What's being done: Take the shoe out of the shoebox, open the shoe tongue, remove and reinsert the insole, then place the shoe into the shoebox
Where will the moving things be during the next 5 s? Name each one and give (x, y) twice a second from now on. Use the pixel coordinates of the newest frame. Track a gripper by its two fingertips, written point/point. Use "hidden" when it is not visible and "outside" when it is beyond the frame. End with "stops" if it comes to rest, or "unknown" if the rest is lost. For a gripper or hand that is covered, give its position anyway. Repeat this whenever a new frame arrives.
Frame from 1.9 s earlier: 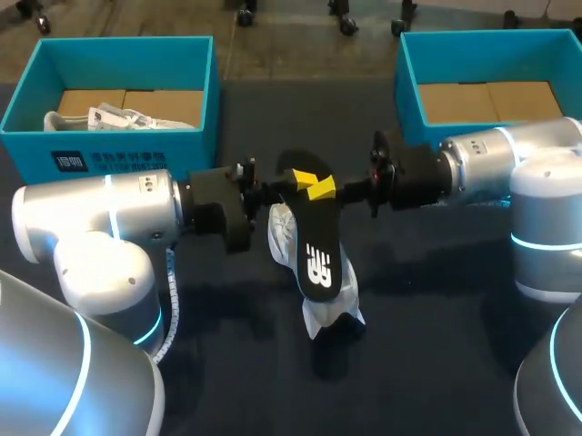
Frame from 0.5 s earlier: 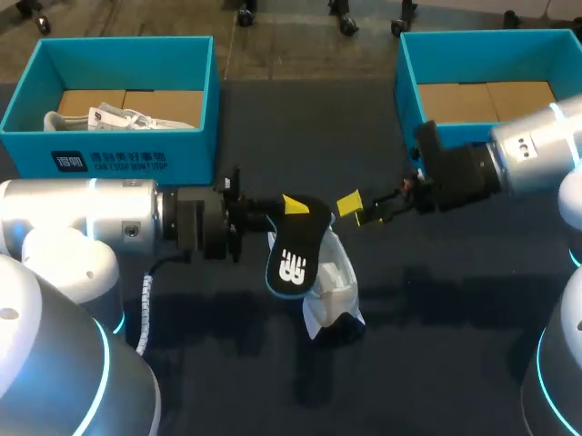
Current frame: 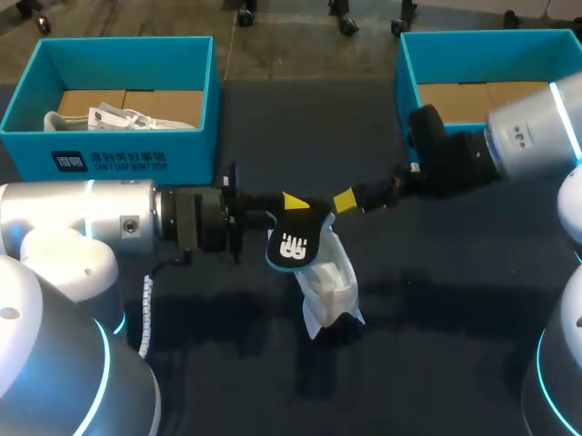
black insole: (299, 234) (300, 234) (300, 234) (299, 233) (300, 243) (302, 260) (305, 274) (309, 281) (316, 283) (325, 284) (333, 288)
robot's left gripper: (308, 209)/(308, 211) (309, 209)/(309, 211) (309, 209)/(309, 211) (309, 209)/(309, 211) (310, 219)/(310, 221) (314, 241)/(314, 243) (313, 254)/(313, 256) (316, 260)/(316, 261) (322, 261)/(322, 263) (335, 262)/(335, 264) (345, 268)/(345, 270)
robot's right gripper: (337, 207)/(361, 207) (341, 209)/(364, 203) (370, 228)/(381, 196) (375, 228)/(382, 192) (384, 256)/(382, 210) (386, 266)/(380, 219) (388, 276)/(375, 229) (380, 275)/(369, 229) (380, 282)/(365, 236) stops

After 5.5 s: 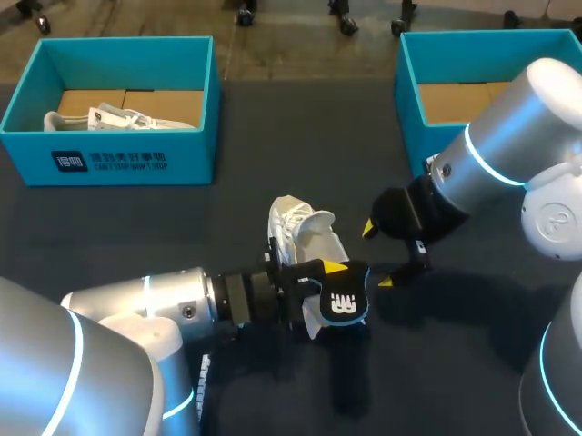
black insole: (341, 291) (338, 289) (336, 288) (333, 286) (332, 288) (331, 284) (331, 277) (329, 271) (326, 265) (325, 262) (325, 258)
robot's left gripper: (347, 271)/(347, 272) (343, 272)/(343, 273) (337, 271)/(337, 272) (334, 265)/(334, 266) (333, 253)/(336, 270) (332, 253)/(333, 272) (329, 258)/(330, 275) (324, 268)/(324, 270) (321, 265)/(321, 266) (330, 260)/(330, 271) (327, 266)/(327, 268)

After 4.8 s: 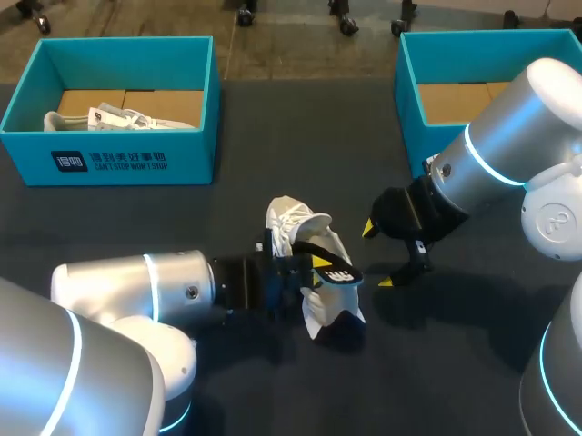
robot's left gripper: (329, 266)/(329, 268) (326, 264)/(326, 265) (332, 258)/(332, 270) (327, 263)/(327, 264) (333, 253)/(333, 267) (329, 267)/(329, 269) (327, 264)/(327, 264) (335, 258)/(334, 274) (327, 267)/(327, 269) (336, 253)/(334, 272) (331, 271)/(331, 272)

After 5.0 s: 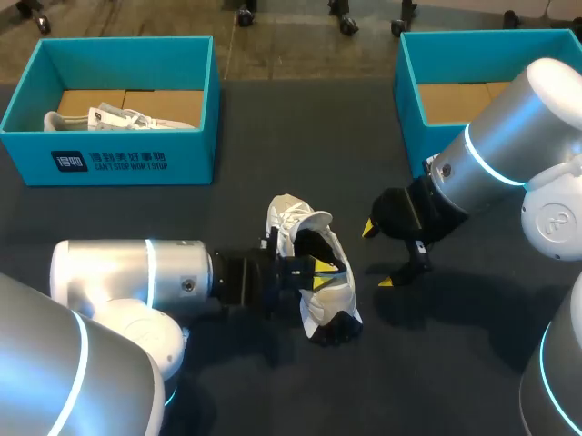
robot's left gripper: (331, 271)/(331, 272) (335, 255)/(333, 278) (328, 232)/(318, 283) (323, 222)/(308, 272) (316, 211)/(292, 258) (315, 192)/(282, 234) (310, 184)/(268, 220) (313, 183)/(270, 218) (309, 187)/(261, 215) (304, 185)/(280, 195) (304, 208)/(304, 208)
robot's right gripper: (383, 284)/(369, 240) (383, 284)/(369, 240) (383, 284)/(369, 240) (383, 284)/(369, 240) (383, 284)/(369, 240) (398, 278)/(384, 235) (417, 257)/(402, 215) (452, 231)/(433, 190) (451, 219)/(436, 177) stops

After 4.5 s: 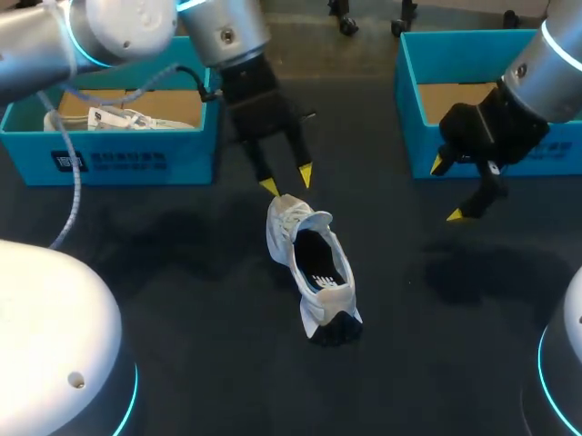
robot's left gripper: (304, 185)/(280, 195) (304, 208)/(304, 208) (313, 234)/(313, 234) (318, 265)/(318, 265) (321, 280)/(321, 280) (328, 276)/(328, 276) (331, 290)/(331, 290) (327, 298)/(327, 298) (332, 291)/(332, 291) (330, 296)/(330, 296) (318, 271)/(318, 271)

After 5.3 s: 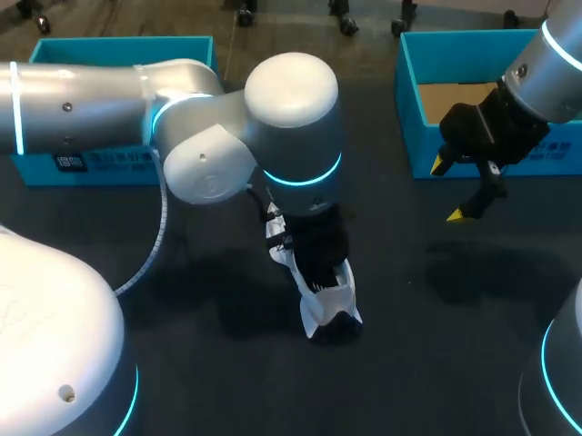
robot's left gripper: (315, 258)/(313, 259) (334, 251)/(300, 266) (339, 246)/(294, 264) (333, 235)/(288, 254) (332, 217)/(287, 237) (320, 215)/(295, 226) (317, 231)/(298, 237) (316, 242)/(296, 247) (325, 244)/(305, 250) (331, 245)/(307, 255) (336, 235)/(289, 256)

